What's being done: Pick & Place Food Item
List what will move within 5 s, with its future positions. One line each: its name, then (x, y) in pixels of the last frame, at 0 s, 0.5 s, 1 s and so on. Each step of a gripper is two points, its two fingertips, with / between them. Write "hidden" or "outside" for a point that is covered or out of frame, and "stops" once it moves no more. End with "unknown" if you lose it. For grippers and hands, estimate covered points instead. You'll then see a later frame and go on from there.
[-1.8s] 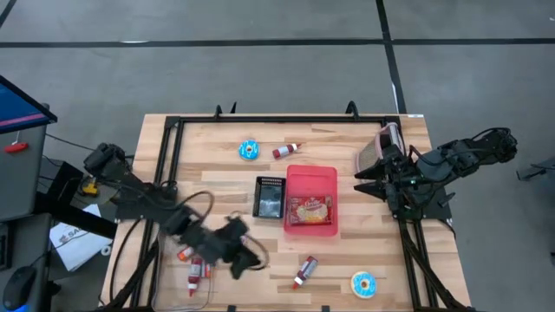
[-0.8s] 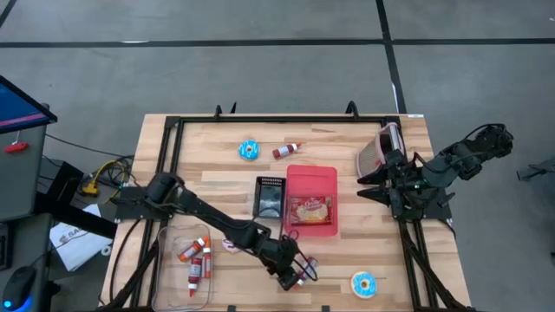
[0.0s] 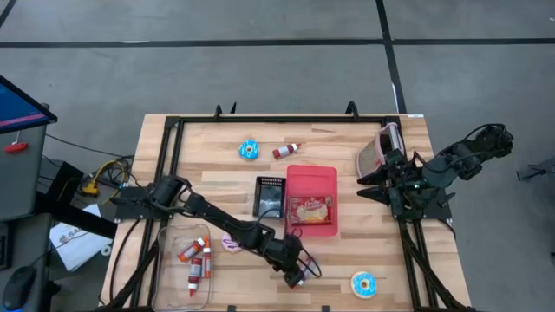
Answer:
red sauce bottle: (305, 271) (305, 271) (305, 271) (305, 271) (305, 271) (305, 271) (305, 271) (305, 271) (303, 272) (300, 274) (282, 279)
robot's left gripper: (293, 271)/(299, 279) (292, 274)/(297, 281) (297, 279)/(301, 287) (287, 261)/(287, 272) (267, 241)/(262, 254) (236, 249)/(232, 264) (226, 255)/(223, 269) (227, 261)/(226, 275) (229, 262)/(228, 276) (230, 262)/(229, 276) (231, 256)/(231, 269)
robot's right gripper: (357, 193)/(357, 183) (356, 191)/(357, 181) (357, 195)/(357, 185) (364, 256)/(357, 241) (334, 291)/(330, 277) (312, 298)/(313, 287) (307, 305)/(303, 294) (307, 284)/(299, 269) (314, 273)/(306, 260) (311, 272)/(306, 264) (291, 277)/(287, 268)

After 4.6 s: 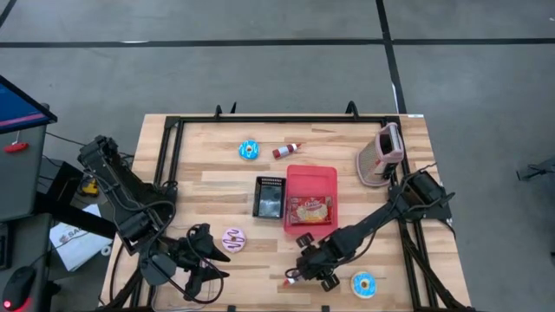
red sauce bottle: (299, 274) (279, 275) (264, 257) (261, 253) (259, 249) (253, 252) (245, 258) (229, 263) (184, 270) (173, 270) (173, 273)
robot's left gripper: (230, 262)/(229, 276) (234, 252)/(237, 264) (250, 259)/(253, 267) (244, 254)/(250, 263) (248, 251)/(254, 260) (249, 253)/(252, 258) (244, 262)/(246, 266) (219, 270)/(221, 274) (167, 279)/(171, 283) (157, 280)/(161, 285) (171, 271)/(179, 280)
robot's right gripper: (310, 272)/(305, 265) (283, 274)/(279, 264) (274, 257)/(271, 247) (272, 259)/(269, 248) (267, 249)/(265, 239) (267, 249)/(265, 239) (265, 253)/(262, 241) (267, 256)/(264, 242) (284, 263)/(282, 250) (301, 273)/(300, 261) (309, 282)/(311, 269)

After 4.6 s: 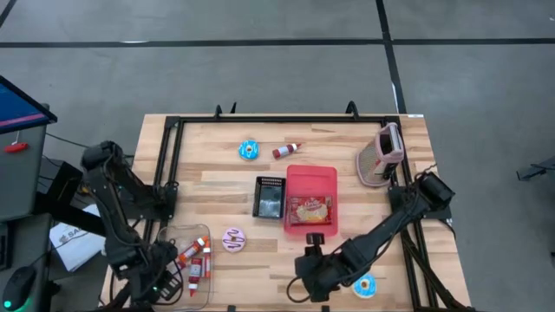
red sauce bottle: (173, 270) (173, 274) (174, 279) (175, 283) stops
red sauce bottle: (286, 151) (286, 151) (286, 151) (286, 151) (286, 151) (286, 151) (286, 151) (285, 150) (283, 150) (280, 150) (273, 166)
robot's left gripper: (159, 279)/(164, 283) (177, 268)/(184, 278) (221, 218)/(227, 230) (234, 186)/(240, 200) (246, 163)/(255, 173) (250, 161)/(259, 171) (253, 169)/(261, 179) (254, 174)/(261, 185) (255, 175)/(261, 186) (254, 180)/(260, 192) (242, 198)/(247, 215)
robot's right gripper: (301, 273)/(301, 261) (311, 284)/(313, 272) (293, 220)/(302, 212) (306, 158)/(306, 147) (296, 141)/(294, 131) (296, 142)/(294, 135) (296, 148)/(295, 141) (295, 152)/(294, 144) (293, 153)/(292, 147) (292, 152)/(291, 148) (288, 177)/(288, 173)

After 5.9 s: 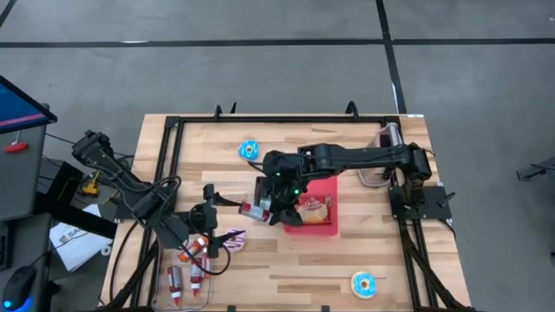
red sauce bottle: (256, 212) (254, 217) (253, 222) (251, 226) (245, 239) (212, 263) (193, 268) (179, 270) stops
robot's left gripper: (244, 204)/(246, 229) (244, 205)/(246, 231) (248, 209)/(249, 234) (250, 218)/(250, 231) (244, 231)/(243, 241) (212, 258)/(211, 268) (175, 281)/(176, 290) (175, 264)/(179, 278) (197, 234)/(204, 252) (226, 223)/(227, 245) (233, 220)/(233, 241)
robot's right gripper: (269, 222)/(268, 217) (271, 233)/(270, 228) (268, 233)/(266, 227) (265, 232)/(263, 227) (261, 235)/(259, 227) (257, 229)/(255, 219) (260, 230)/(258, 221) (260, 232)/(258, 223) (273, 240)/(272, 230) (308, 284)/(310, 275) (360, 277)/(371, 271)

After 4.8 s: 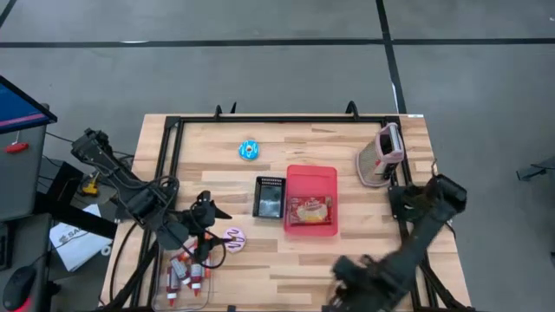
robot's left gripper: (232, 219)/(232, 240) (236, 221)/(236, 242) (238, 221)/(238, 242) (238, 221)/(238, 242) (238, 221)/(238, 242) (237, 221)/(238, 241) (238, 222)/(239, 242) (238, 222)/(239, 241) (237, 224)/(238, 243) (213, 234)/(216, 251) (219, 238)/(222, 253)
robot's right gripper: (336, 289)/(343, 282) (349, 279)/(363, 273) (349, 288)/(362, 283) (347, 294)/(360, 288) (351, 292)/(364, 286) (351, 292)/(364, 285) (350, 293)/(363, 287) (347, 294)/(353, 291) (309, 272)/(314, 268) (277, 212)/(282, 205) (266, 195)/(269, 188)

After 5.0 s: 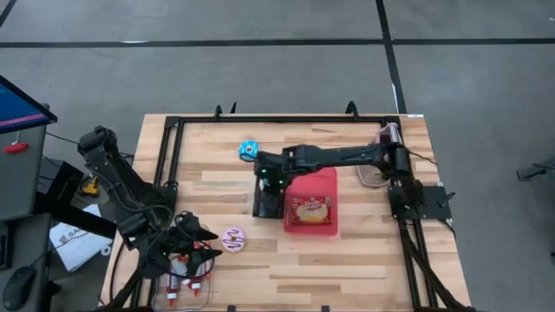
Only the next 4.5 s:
robot's left gripper: (219, 238)/(222, 253) (220, 238)/(224, 252) (221, 238)/(225, 252) (221, 240)/(225, 254) (222, 240)/(225, 254) (224, 236)/(226, 253) (226, 213)/(225, 230) (233, 219)/(232, 236) stops
robot's right gripper: (266, 195)/(269, 188) (264, 193)/(267, 186) (266, 198)/(268, 191) (268, 199)/(271, 191) (269, 200)/(273, 189) (272, 196)/(276, 184) (291, 190)/(298, 178) (315, 208)/(325, 196) (322, 224)/(332, 213) (326, 229)/(336, 218)

